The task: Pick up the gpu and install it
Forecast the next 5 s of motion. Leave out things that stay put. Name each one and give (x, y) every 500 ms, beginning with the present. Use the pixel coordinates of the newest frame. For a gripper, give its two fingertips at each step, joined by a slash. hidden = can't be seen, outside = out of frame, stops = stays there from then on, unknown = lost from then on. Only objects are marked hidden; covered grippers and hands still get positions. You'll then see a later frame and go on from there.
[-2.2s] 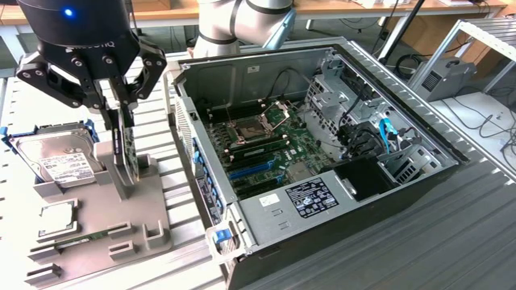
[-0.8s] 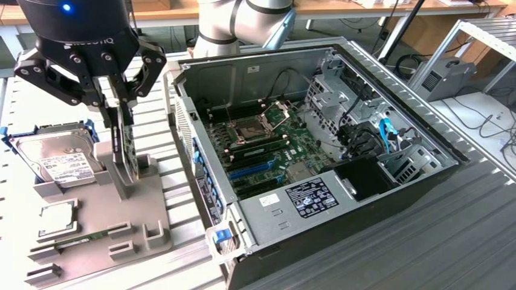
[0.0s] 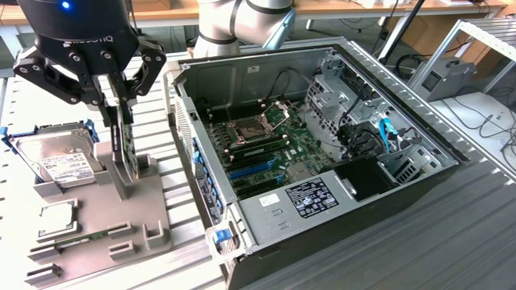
graphics card: (122, 130) (121, 129) (121, 128) (121, 127) (125, 126) (129, 125) (132, 124) (136, 122) (139, 122) (143, 121) (146, 120)
gripper: (128, 120)/(113, 122) (128, 119)/(113, 121) (127, 118)/(113, 121) (127, 117)/(113, 120) (127, 115)/(112, 118) (126, 114)/(111, 117) (130, 114)/(115, 116) (141, 112)/(127, 114) (146, 111)/(132, 113) (150, 110)/(137, 112) (152, 110)/(138, 112)

